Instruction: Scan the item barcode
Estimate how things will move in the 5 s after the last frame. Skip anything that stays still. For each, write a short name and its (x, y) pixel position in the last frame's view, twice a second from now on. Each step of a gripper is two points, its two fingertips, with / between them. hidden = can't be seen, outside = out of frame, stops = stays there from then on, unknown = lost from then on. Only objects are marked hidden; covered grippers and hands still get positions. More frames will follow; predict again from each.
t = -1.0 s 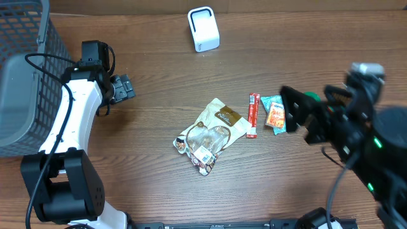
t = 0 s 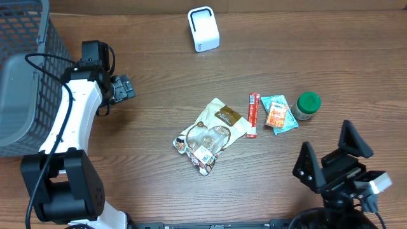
robot's left gripper: (97, 105)/(127, 94) (97, 105)/(127, 94) (97, 105)/(127, 94) (97, 105)/(127, 94) (97, 105)/(127, 94) (97, 105)/(127, 94) (97, 105)/(127, 94) (96, 104)/(126, 92) (46, 103)/(87, 83) (64, 159)/(103, 142) (45, 135)/(89, 132)
robot's right gripper: (307, 141)/(345, 121) (283, 133)/(316, 118) (271, 135)/(300, 126) stops

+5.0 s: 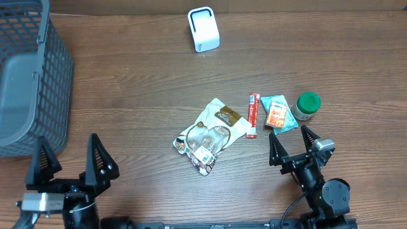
robot's left gripper: (45, 135)/(89, 132) (75, 126)/(113, 123) (100, 133)/(132, 128) (102, 135)/(137, 133) stops

